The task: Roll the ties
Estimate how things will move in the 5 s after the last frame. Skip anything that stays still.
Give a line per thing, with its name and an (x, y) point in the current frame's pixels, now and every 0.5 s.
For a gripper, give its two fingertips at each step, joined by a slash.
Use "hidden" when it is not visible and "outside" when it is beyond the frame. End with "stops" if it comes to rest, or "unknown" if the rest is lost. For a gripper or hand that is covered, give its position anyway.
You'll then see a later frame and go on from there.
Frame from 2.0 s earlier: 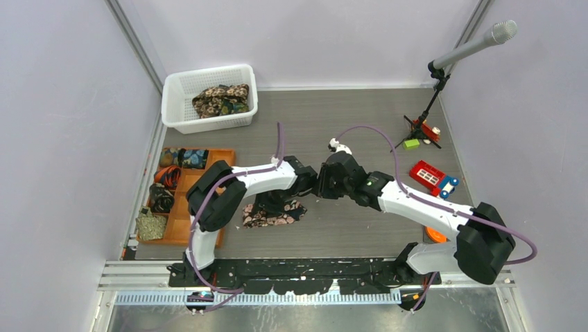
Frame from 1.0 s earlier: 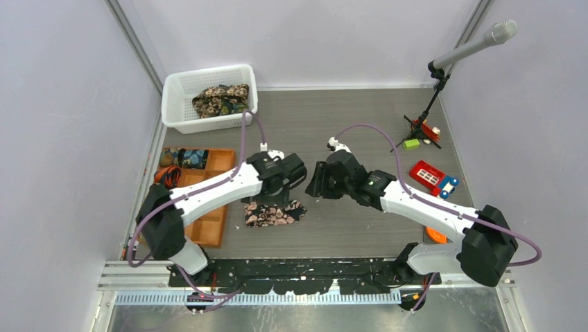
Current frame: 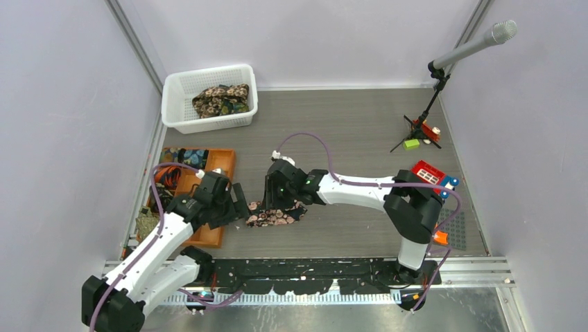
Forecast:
robot's left gripper: (228, 221)/(250, 213) (233, 222)/(254, 213) (240, 220)/(259, 211) (247, 221)/(264, 213) (254, 218)/(266, 211) (256, 218)/(263, 213) (250, 217)/(257, 213) (245, 213)/(254, 212) (241, 210)/(250, 210) (246, 207)/(254, 208) (256, 208)/(264, 211)
robot's right gripper: (263, 207)/(273, 207) (266, 209)/(272, 209) (269, 212)/(274, 212) (269, 212)/(275, 212) (270, 211)/(275, 211) (270, 211)/(275, 211) (268, 207)/(277, 207) (273, 203)/(282, 204) (297, 186)/(313, 189) (317, 174)/(336, 179) (328, 173)/(348, 177)

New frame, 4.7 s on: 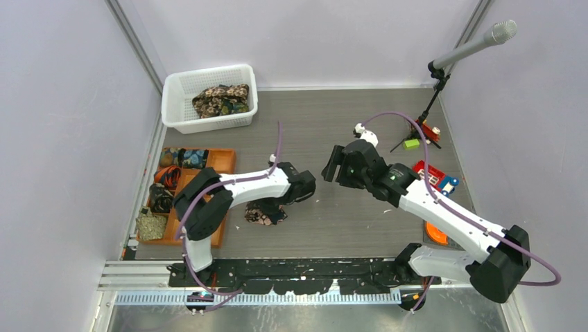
robot's left gripper: (250, 206)/(258, 209) (259, 209)/(267, 213) (263, 210)/(275, 215) (264, 206)/(285, 211) (248, 229)/(252, 229) (257, 237)/(258, 237) (263, 225)/(263, 225) (259, 226)/(260, 225) (243, 228)/(251, 226) (244, 208)/(257, 209) (249, 213)/(261, 214)
robot's right gripper: (324, 173)/(343, 177) (330, 173)/(350, 178) (333, 174)/(353, 178) (327, 167)/(348, 172) (294, 169)/(304, 170) (269, 191)/(273, 191) (266, 205)/(269, 205) (265, 203)/(271, 202) (269, 188)/(288, 189) (278, 203)/(295, 209) (267, 209)/(283, 215)

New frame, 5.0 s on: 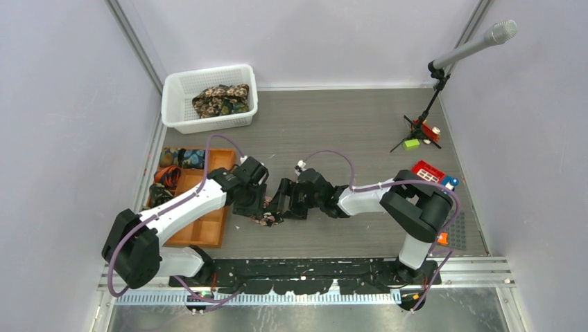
dark floral tie: (267, 212) (266, 210) (267, 207) (265, 205) (265, 205) (267, 203) (258, 205) (254, 205) (254, 205) (254, 208) (253, 210)
robot's left gripper: (249, 214)/(260, 215) (248, 221)/(259, 222) (250, 223)/(259, 224) (239, 217)/(262, 211) (238, 221)/(259, 207) (246, 219)/(262, 205) (243, 213)/(263, 200) (230, 222)/(251, 208) (231, 224)/(250, 208) (235, 233)/(252, 213) (233, 233)/(248, 212)
robot's right gripper: (267, 209)/(283, 215) (265, 213)/(278, 217) (268, 215)/(274, 217) (268, 214)/(283, 216) (272, 184)/(287, 183) (274, 201)/(279, 200) (268, 207)/(271, 207) (273, 201)/(281, 203) (260, 169)/(267, 169) (262, 199)/(267, 200) (270, 204)/(276, 206)

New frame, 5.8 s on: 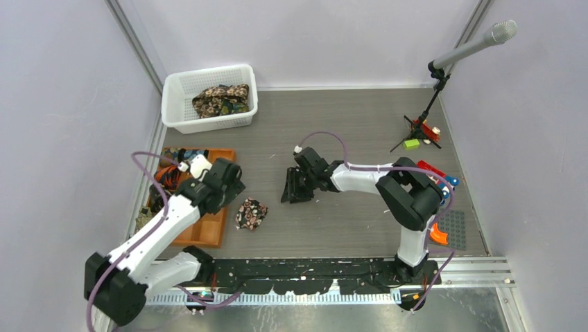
robot's left gripper: (221, 202)/(238, 187) (224, 196)/(245, 187) (236, 202)/(249, 197) (228, 204)/(236, 200) (232, 208)/(237, 207) (237, 214)/(240, 214) (233, 213)/(241, 210) (234, 209)/(255, 202) (232, 208)/(256, 202) (239, 212)/(261, 203) (255, 209)/(275, 198)
robot's right gripper: (282, 201)/(290, 202) (272, 204)/(287, 208) (258, 214)/(271, 220) (252, 213)/(266, 219) (248, 210)/(263, 216) (245, 209)/(258, 215) (251, 212)/(257, 215) (253, 212)/(259, 214) (251, 210)/(263, 214) (269, 217)/(284, 220) (281, 208)/(296, 211)

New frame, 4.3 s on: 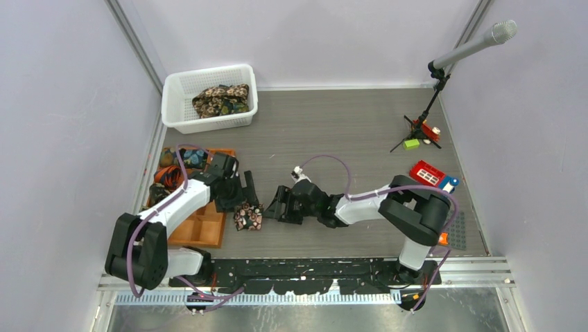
dark floral tie: (248, 216) (259, 214) (260, 215) (259, 216) (263, 215) (264, 214) (264, 215) (258, 204) (237, 187) (217, 181) (214, 181)
robot's left gripper: (234, 209)/(257, 202) (248, 210)/(268, 199) (244, 211)/(268, 203) (241, 218)/(265, 210) (253, 214)/(273, 205) (261, 214)/(267, 210) (260, 216)/(266, 213) (258, 208)/(263, 205) (227, 181)/(233, 177) (206, 184)/(212, 179) (205, 182)/(210, 177)
robot's right gripper: (263, 215)/(278, 219) (277, 209)/(291, 212) (281, 212)/(295, 214) (274, 211)/(281, 212) (271, 211)/(276, 212) (270, 211)/(274, 212) (274, 210)/(278, 211) (291, 190)/(295, 191) (295, 196)/(300, 197) (298, 198)/(302, 199) (300, 200)/(305, 201)

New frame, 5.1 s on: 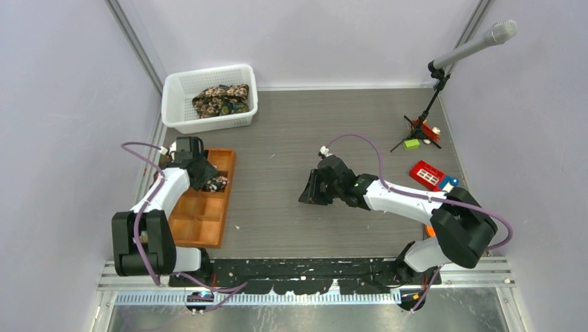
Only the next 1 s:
robot's left gripper: (204, 183)/(213, 174) (190, 184)/(210, 164) (178, 171)/(200, 152)
robot's right gripper: (300, 199)/(305, 200) (301, 191)/(307, 192) (306, 152)/(330, 153)

